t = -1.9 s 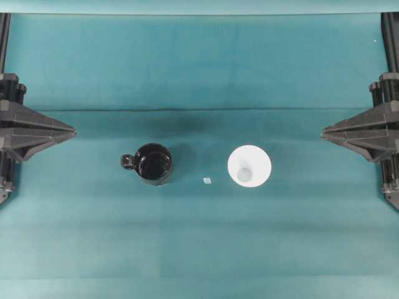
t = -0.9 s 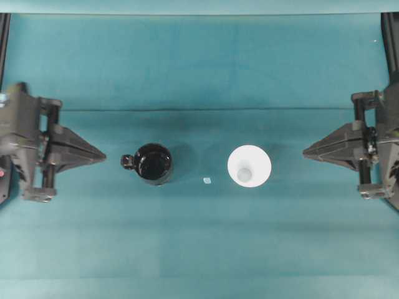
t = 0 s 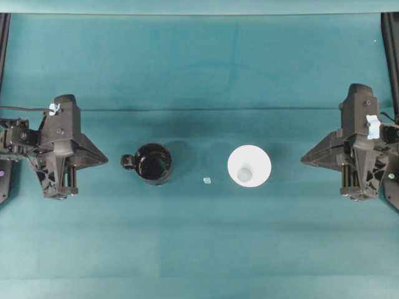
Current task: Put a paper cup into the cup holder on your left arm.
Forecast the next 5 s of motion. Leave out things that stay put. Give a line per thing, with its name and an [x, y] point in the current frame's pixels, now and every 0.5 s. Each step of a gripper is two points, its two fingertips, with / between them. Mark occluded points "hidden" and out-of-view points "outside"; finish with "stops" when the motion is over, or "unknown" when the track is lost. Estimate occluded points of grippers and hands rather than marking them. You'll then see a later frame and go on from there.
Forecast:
black cup holder with handle: [152, 164] [152, 164] [152, 164] [152, 164] [153, 164] [154, 164] [165, 162] [189, 159] [198, 160] [200, 163] [202, 164]
robot's left gripper: [107, 159]/[107, 160] [106, 155]/[107, 166] [114, 146]/[116, 181] [131, 147]/[132, 181] [129, 141]/[131, 175] [131, 156]/[132, 167] [135, 156]/[135, 167] [168, 149]/[168, 161] [178, 151]/[178, 163] [180, 154]/[179, 166] [183, 155]/[183, 167]

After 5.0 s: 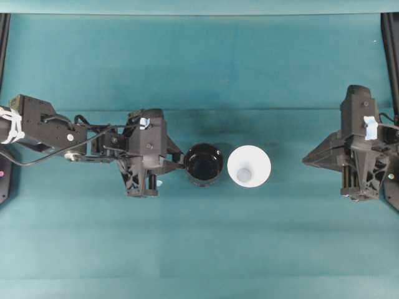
robot's left gripper: [183, 155]/[183, 167] [183, 156]/[183, 167] [182, 147]/[183, 172] [185, 142]/[185, 178] [178, 142]/[178, 179] [155, 139]/[154, 176] [150, 140]/[148, 178] stops
robot's right gripper: [308, 160]/[308, 160] [308, 160]/[308, 160] [308, 160]/[308, 160] [308, 160]/[308, 160] [312, 161]/[312, 161] [283, 159]/[288, 133] [248, 160]/[256, 121] [245, 165]/[253, 128] [247, 162]/[255, 130] [247, 155]/[251, 143] [250, 153]/[250, 152]

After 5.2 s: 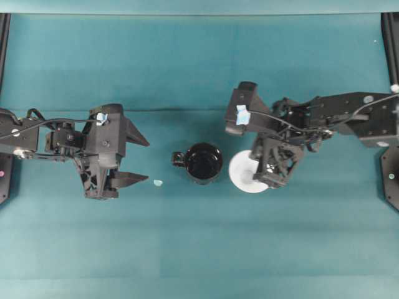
white paper cup: [250, 171] [259, 159] [232, 150] [209, 147] [205, 151] [205, 155] [204, 158] stops
robot's right gripper: [256, 155]/[256, 155] [266, 142]/[266, 142] [239, 133]/[239, 133] [216, 129]/[217, 129] [214, 134]/[214, 133] [214, 139]/[214, 138] [211, 141]/[211, 141] [211, 142]/[212, 141] [211, 149]/[216, 138] [206, 156]/[217, 133] [205, 155]/[217, 131]

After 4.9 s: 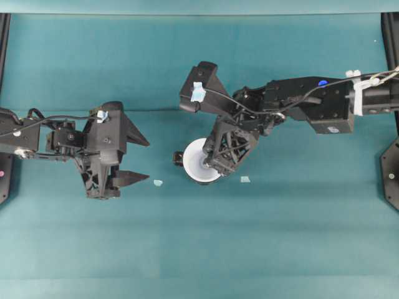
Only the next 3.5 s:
robot's right gripper: [206, 156]/[217, 133] [211, 153]/[222, 128] [225, 163]/[237, 129] [248, 162]/[258, 127] stops

